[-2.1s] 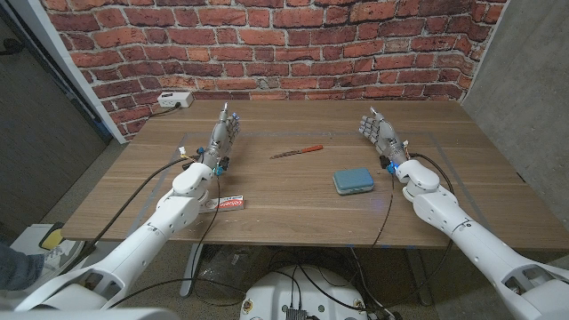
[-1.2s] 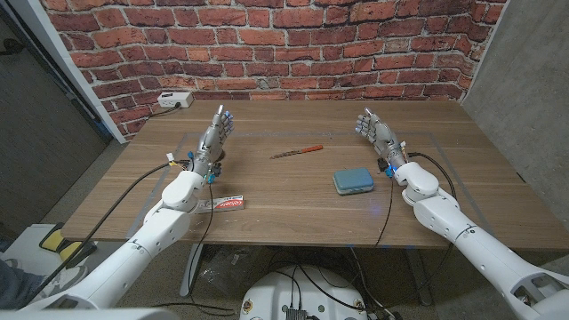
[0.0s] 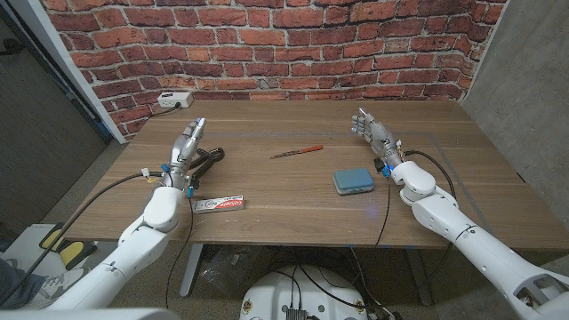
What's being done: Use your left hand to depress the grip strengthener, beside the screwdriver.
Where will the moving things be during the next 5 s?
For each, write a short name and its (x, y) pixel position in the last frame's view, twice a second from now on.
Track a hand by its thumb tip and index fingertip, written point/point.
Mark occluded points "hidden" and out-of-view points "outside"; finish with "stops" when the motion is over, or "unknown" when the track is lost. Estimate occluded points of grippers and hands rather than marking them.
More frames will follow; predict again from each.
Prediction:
left robot hand: (204, 119)/(198, 118) (199, 122)/(183, 117) (199, 128)/(174, 119) (203, 136)/(172, 122) (204, 143)/(176, 127) (205, 150)/(181, 131) (206, 157)/(185, 134) (203, 163)/(188, 130) (204, 168)/(192, 131) (206, 174)/(195, 139) (207, 177)/(196, 141)

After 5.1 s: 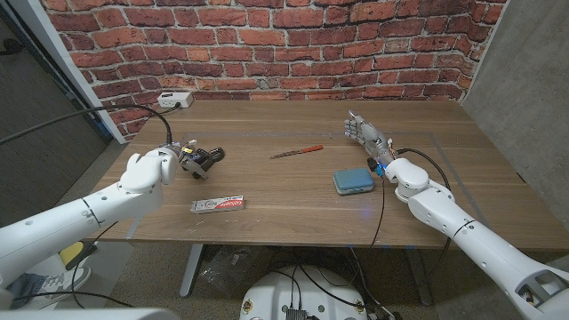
black grip strengthener: (205, 161) (205, 161) (205, 161) (206, 161) (207, 161) (209, 161) (211, 162) (213, 163) (213, 153) (213, 135) (217, 117)
left robot hand: (207, 177)/(196, 141) (207, 176)/(194, 143) (210, 174)/(195, 147) (213, 172)/(201, 151) (215, 170)/(206, 154) (216, 169)/(208, 155) (217, 169)/(211, 156) (217, 172)/(215, 158) (218, 161)/(217, 148) (219, 143)/(217, 129) (224, 127)/(219, 112)

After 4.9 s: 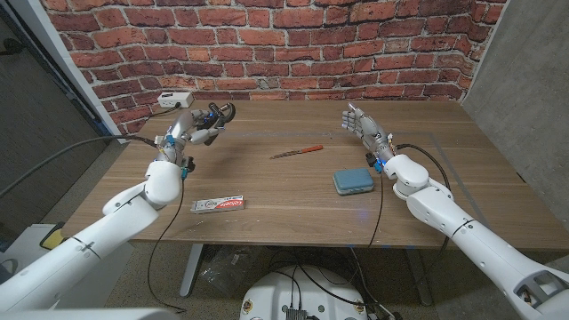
black grip strengthener: (217, 119) (216, 108) (216, 103) (219, 102) (222, 102) (227, 104) (232, 108) (235, 110) (237, 112) stops
left robot hand: (224, 130)/(220, 114) (224, 117)/(214, 104) (225, 113)/(214, 101) (227, 112)/(216, 100) (230, 112)/(219, 101) (235, 114)/(223, 102) (240, 119)/(228, 105) (243, 122)/(230, 107) (245, 124)/(232, 109) stops

